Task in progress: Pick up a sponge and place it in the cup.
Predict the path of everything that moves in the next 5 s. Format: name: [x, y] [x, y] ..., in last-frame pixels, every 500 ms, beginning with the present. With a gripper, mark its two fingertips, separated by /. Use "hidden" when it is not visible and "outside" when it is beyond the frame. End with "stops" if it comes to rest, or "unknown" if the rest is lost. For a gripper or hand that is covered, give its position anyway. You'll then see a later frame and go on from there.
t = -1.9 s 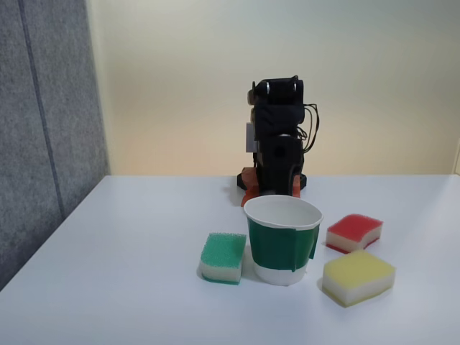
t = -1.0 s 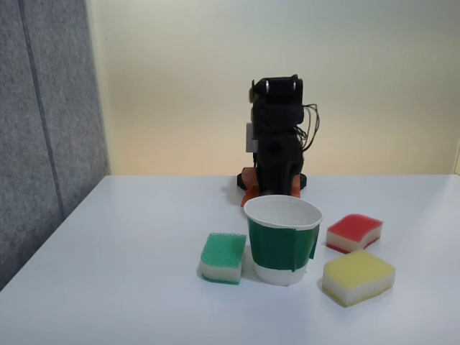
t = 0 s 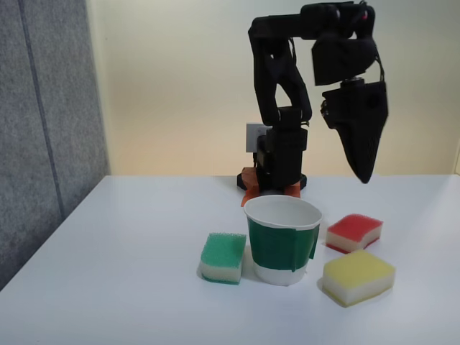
red and white sponge: [354, 234] [354, 234] [354, 234] [354, 234] [354, 234] [361, 238] [370, 228] [366, 187] [320, 157] [274, 167] [279, 183]
yellow and white sponge: [358, 277] [358, 277] [358, 277] [358, 277] [358, 277] [358, 277] [355, 281] [351, 285] stops
black robot gripper: [366, 183]/[362, 180] [387, 186]/[379, 183] [379, 199]/[339, 196] [379, 226]/[324, 208] [375, 234]/[325, 213] [378, 243]/[348, 226] [385, 235]/[369, 222] [383, 194]/[366, 182] [337, 165]/[324, 154] [287, 170]/[280, 158] [291, 166]/[282, 154]

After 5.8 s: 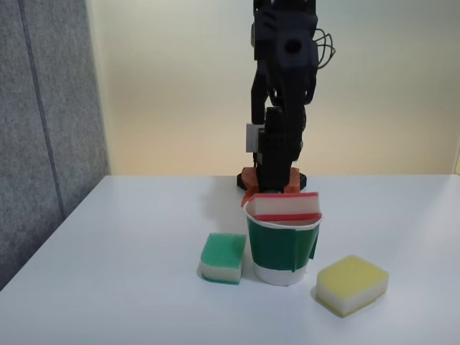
black robot gripper: [296, 160]/[285, 149] [291, 183]/[285, 180] [288, 193]/[283, 190] [284, 202]/[281, 200] [281, 211]/[278, 210] stops

